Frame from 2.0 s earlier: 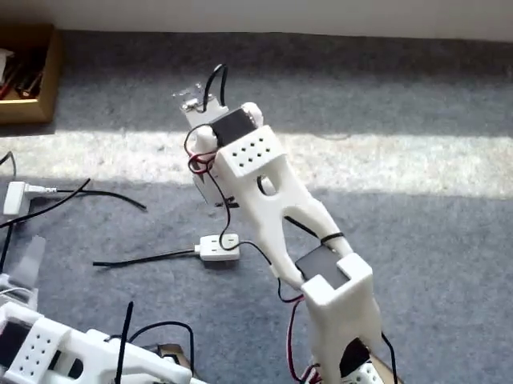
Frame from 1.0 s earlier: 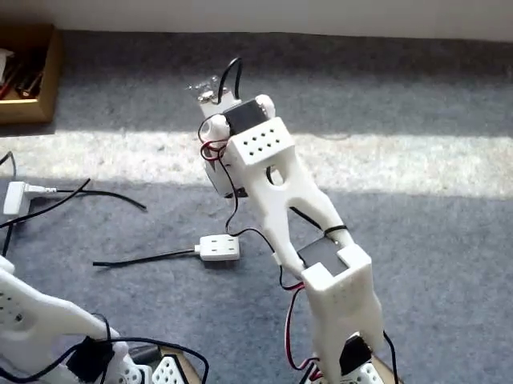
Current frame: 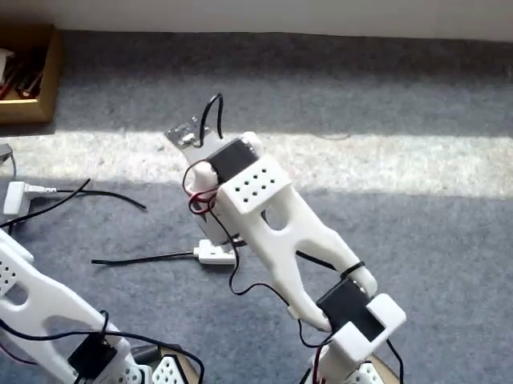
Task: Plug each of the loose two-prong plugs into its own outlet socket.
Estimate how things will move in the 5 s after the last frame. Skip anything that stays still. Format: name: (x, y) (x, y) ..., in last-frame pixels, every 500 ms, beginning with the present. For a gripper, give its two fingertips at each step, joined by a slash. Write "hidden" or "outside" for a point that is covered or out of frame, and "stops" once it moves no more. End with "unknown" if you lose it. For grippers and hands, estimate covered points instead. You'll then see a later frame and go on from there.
white two-prong plug with black cord: hidden (232, 252) (238, 241) (235, 241) (236, 248) (238, 250) (238, 248) (231, 242) (229, 239) (232, 241) (231, 245)
right gripper: (239, 245)/(256, 236) (228, 251)/(245, 243) (232, 241)/(249, 235) (229, 242)/(246, 236) (229, 248)/(247, 241) (231, 250)/(248, 244) (230, 248)/(248, 242) (224, 242)/(242, 236) (222, 240)/(239, 234) (224, 242)/(242, 236) (223, 246)/(241, 240)

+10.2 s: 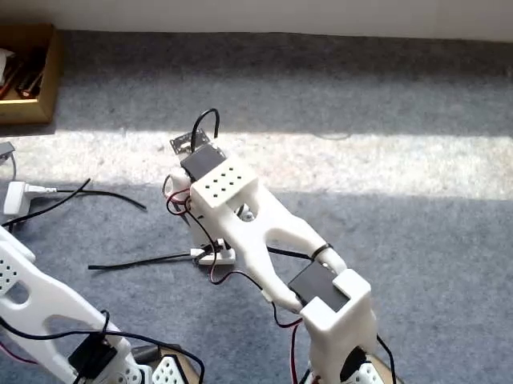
white outlet socket with black cord: (214, 252) (215, 252) (215, 251) (216, 255) (216, 256) (216, 256) (217, 261) (217, 266) (217, 272) stops
white two-prong plug with black cord: (224, 247) (229, 247) (229, 245) (228, 248) (229, 249) (229, 250) (230, 261) (231, 274) (232, 288) stops
left gripper: (14, 147)/(0, 176) (14, 147)/(0, 176) (14, 147)/(0, 176) (18, 151)/(0, 179) (63, 132)/(13, 164) (199, 145)/(113, 166) (222, 192)/(153, 192) (210, 245)/(172, 222) (199, 298)/(191, 252) (206, 297)/(202, 258) (213, 296)/(213, 264)
right gripper: (216, 249)/(233, 242) (221, 248)/(238, 242) (220, 245)/(238, 239) (219, 247)/(238, 240) (291, 206)/(320, 199) (368, 241)/(392, 239) (380, 261)/(400, 262) (375, 273)/(394, 274) (371, 284)/(389, 286) stops

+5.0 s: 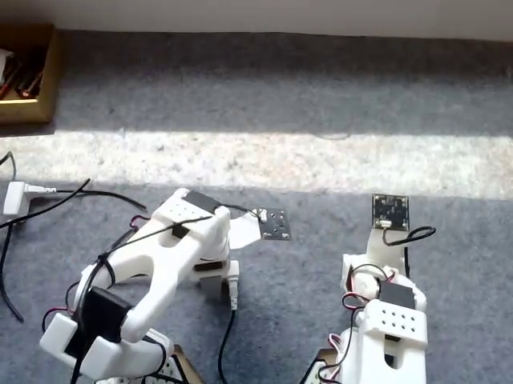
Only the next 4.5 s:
white outlet socket with black cord: (217, 272) (152, 212) (66, 164) (0, 185) stops
white two-prong plug with black cord: (232, 288) (170, 215) (88, 158) (16, 180) (22, 178) hidden (22, 179) stops
left gripper: (213, 296)/(213, 264) (149, 230)/(145, 203) (67, 179)/(58, 154) (5, 192)/(0, 174) (42, 182)/(0, 188) (112, 133)/(36, 148) (199, 206)/(120, 220) (191, 229)/(119, 241) (183, 253)/(118, 263) (175, 276)/(116, 284)
right gripper: (370, 286)/(388, 287) (369, 286)/(387, 287) (368, 286)/(386, 287) (368, 286)/(386, 287) (368, 286)/(386, 287) (373, 276)/(390, 278) (362, 253)/(380, 258) (364, 250)/(381, 256) (366, 248)/(383, 254) (368, 246)/(384, 252)

